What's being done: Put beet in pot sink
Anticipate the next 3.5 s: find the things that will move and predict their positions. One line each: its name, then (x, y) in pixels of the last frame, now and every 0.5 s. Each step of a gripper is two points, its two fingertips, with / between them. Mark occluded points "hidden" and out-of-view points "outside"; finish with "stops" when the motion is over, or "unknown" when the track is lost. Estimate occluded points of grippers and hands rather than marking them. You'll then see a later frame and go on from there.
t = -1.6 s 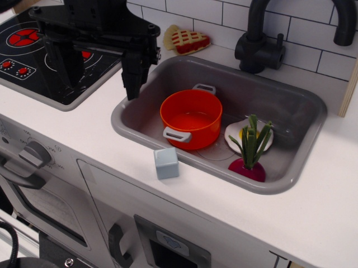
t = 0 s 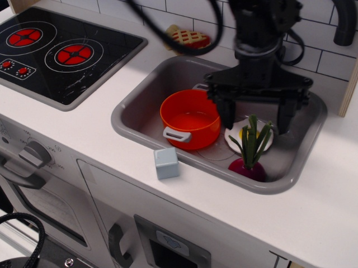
purple beet with green leaves: (248, 159) (248, 159) (246, 159) (235, 125) (217, 107) (200, 100) (187, 100) (183, 109)
black robot gripper: (228, 128)/(282, 133) (231, 135)/(275, 140) (238, 142)/(261, 145) (233, 105)/(245, 106) (215, 86)/(227, 86) (198, 78)/(209, 78) (181, 73)/(199, 73) (169, 71)/(200, 70)

